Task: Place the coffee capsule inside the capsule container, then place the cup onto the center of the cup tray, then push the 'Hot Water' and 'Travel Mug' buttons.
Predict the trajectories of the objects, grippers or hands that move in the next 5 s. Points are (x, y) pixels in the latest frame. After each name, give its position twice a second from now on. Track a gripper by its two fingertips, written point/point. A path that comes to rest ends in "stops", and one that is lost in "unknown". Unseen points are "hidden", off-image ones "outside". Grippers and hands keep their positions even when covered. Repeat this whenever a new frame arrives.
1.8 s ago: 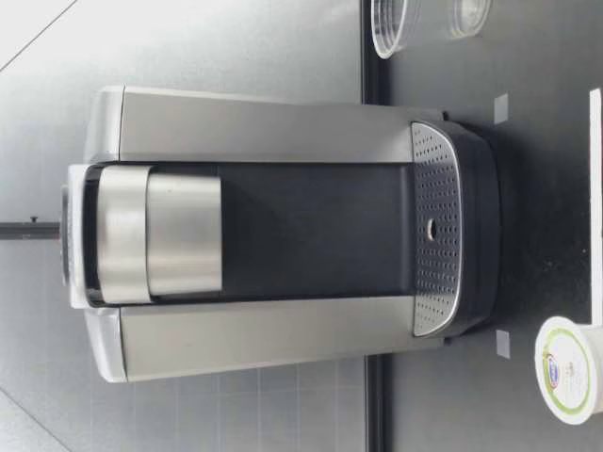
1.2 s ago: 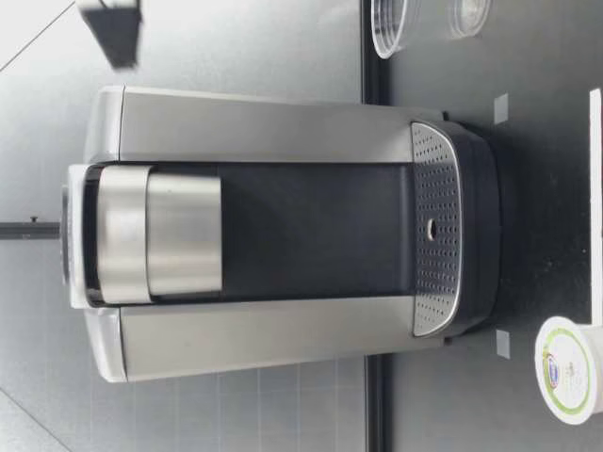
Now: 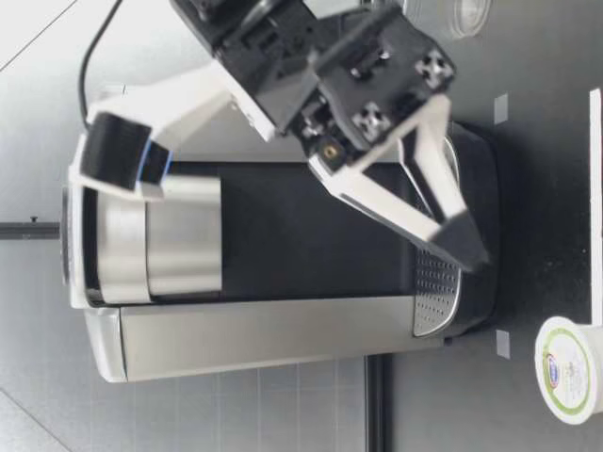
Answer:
white coffee capsule: (574, 370) (574, 370) (574, 368) (574, 366) (574, 367) (574, 375) (573, 377) (571, 375) (513, 362) (413, 367) (391, 369)
right gripper: (481, 269)/(474, 267) (544, 279)/(536, 278) (556, 293)/(548, 293) (566, 307)/(559, 307) (570, 314)/(563, 314) (575, 319)/(566, 319) (575, 319)/(567, 319) (583, 309)/(574, 309) (443, 299)/(436, 298) (205, 249)/(208, 248) (118, 234)/(124, 234)
left gripper: outside (490, 405)/(546, 449) (514, 387)/(576, 430) (533, 368)/(601, 409) (534, 347)/(601, 382) (542, 333)/(601, 374) (541, 347)/(601, 390) (538, 354)/(601, 388) (466, 351)/(527, 375) (370, 362)/(413, 380) (350, 364)/(388, 381)

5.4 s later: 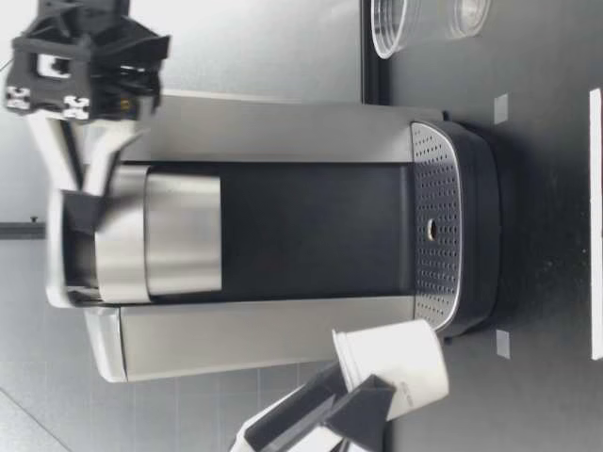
white coffee capsule: (390, 369) (390, 369) (390, 369) (361, 358) (222, 312) (84, 266) (40, 247) (63, 246) (77, 242) (88, 239) (99, 236)
silver coffee machine lid with handle: (99, 235) (62, 235) (43, 235) (36, 235) stops
right gripper: (81, 232)/(88, 231) outside outside (3, 228)/(9, 226) outside outside outside outside outside outside outside
left gripper: (350, 364)/(386, 380) (350, 364)/(387, 381) (349, 364)/(386, 381) (321, 354)/(356, 369) (191, 312)/(222, 324) (61, 270)/(87, 278) (29, 245)/(56, 253) (49, 237)/(91, 248) outside outside outside

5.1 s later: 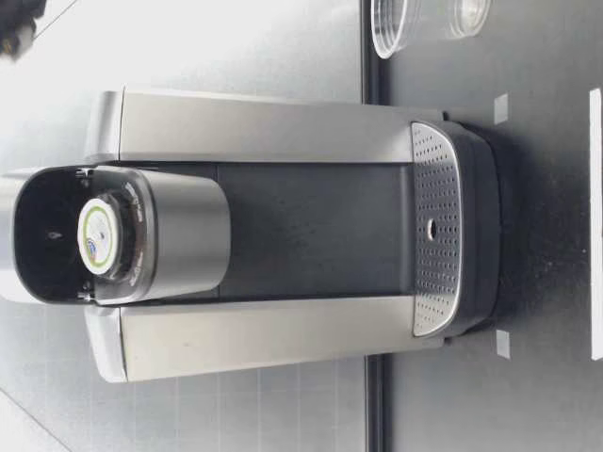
clear plastic cup: (427, 17) (427, 17) (427, 17) (427, 17) (427, 17) (427, 17) (427, 17) (427, 17) (427, 17) (421, 18) (408, 21)
silver coffee machine lid with handle: (36, 235) (36, 235) (36, 235) (75, 235) (82, 235) (95, 235) (106, 235) stops
right gripper: outside outside (8, 231)/(13, 229) outside (0, 212)/(5, 210) (106, 102)/(110, 100) (191, 14)/(195, 12) outside outside outside outside

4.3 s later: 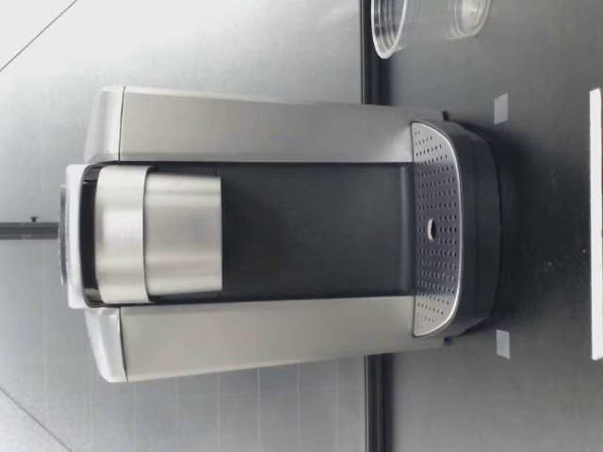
clear plastic cup: (427, 17) (413, 20) (400, 23) (373, 61) (351, 147) (364, 197) (374, 203) (383, 209) (384, 211) (384, 205) (384, 205)
right gripper: outside outside outside outside (319, 88)/(324, 84) (330, 143)/(337, 136) (333, 156)/(344, 145) (335, 169)/(351, 153) (325, 165)/(347, 142) (292, 114)/(313, 97) (169, 106)/(177, 103)

